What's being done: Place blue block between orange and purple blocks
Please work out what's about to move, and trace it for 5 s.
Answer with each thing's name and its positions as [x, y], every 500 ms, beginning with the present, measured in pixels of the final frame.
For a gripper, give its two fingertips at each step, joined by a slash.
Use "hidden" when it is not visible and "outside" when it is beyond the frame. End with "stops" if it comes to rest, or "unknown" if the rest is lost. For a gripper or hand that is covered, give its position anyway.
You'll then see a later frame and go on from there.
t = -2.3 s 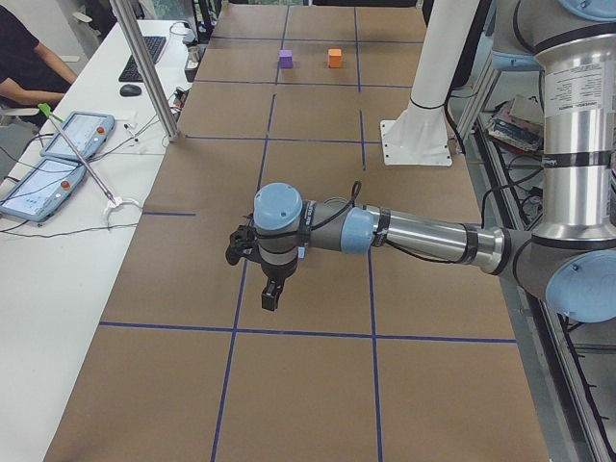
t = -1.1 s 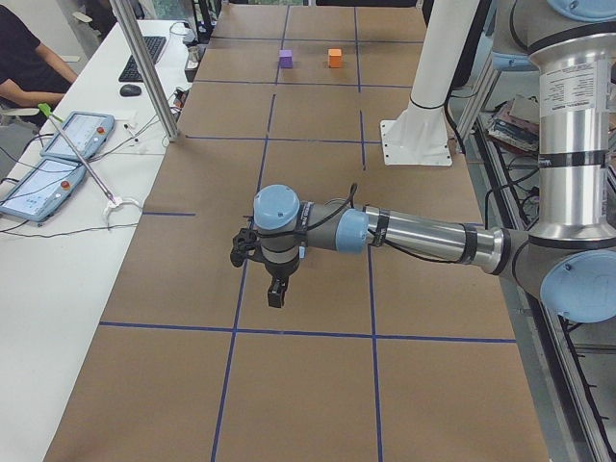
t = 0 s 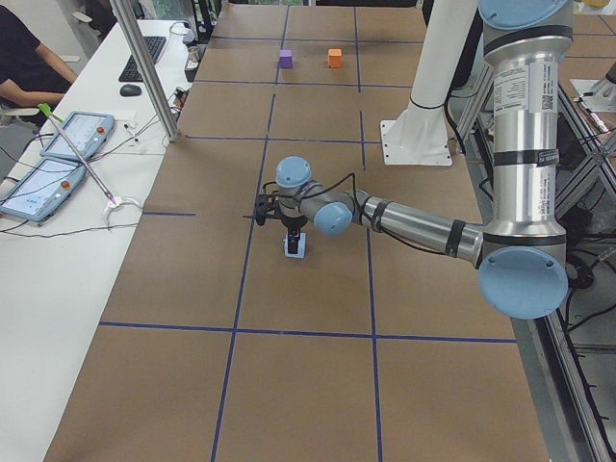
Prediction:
light blue block: [295, 245] [295, 245] [293, 230] [290, 202] [296, 166] [302, 135] stops
robot's left gripper: [294, 251]/[296, 226] [293, 249]/[296, 226] [294, 254]/[298, 233] [291, 218]/[294, 205] [303, 156]/[304, 145] [302, 140]/[303, 131] [299, 139]/[300, 129] [298, 134]/[299, 118] [295, 148]/[297, 130] [293, 164]/[297, 145] [293, 165]/[297, 146]
robot's right gripper: [318, 3]/outside [319, 4]/outside [319, 5]/outside [319, 7]/outside [318, 8]/outside [318, 9]/[317, 1] [318, 10]/[317, 2] [311, 22]/[310, 16] [304, 61]/[305, 54] [303, 110]/[304, 100] [295, 129]/[297, 116]

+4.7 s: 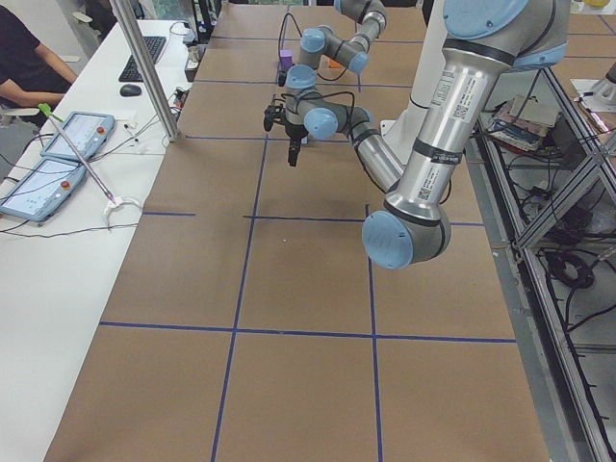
light blue block: [299, 134] [299, 134] hidden hidden hidden [309, 50] [308, 54] [306, 58] stops
robot's left gripper: [293, 165]/[297, 146] [293, 165]/[297, 146] [295, 166]/[299, 147] [296, 166]/[300, 147] [298, 168]/[302, 149] [299, 169]/[303, 149] [299, 168]/[303, 148] [299, 167]/[303, 147] [298, 175]/[303, 155] [287, 213]/[296, 192] [277, 266]/[290, 240]
robot's right gripper: [298, 122]/[300, 110] [297, 133]/[298, 119] [297, 138]/[298, 126] [295, 114]/[296, 107] [300, 61]/[300, 55] [308, 52]/[308, 46] [304, 58]/[305, 52] [304, 61]/[305, 54] [308, 52]/[309, 44] [308, 21]/[307, 13] [312, 3]/outside

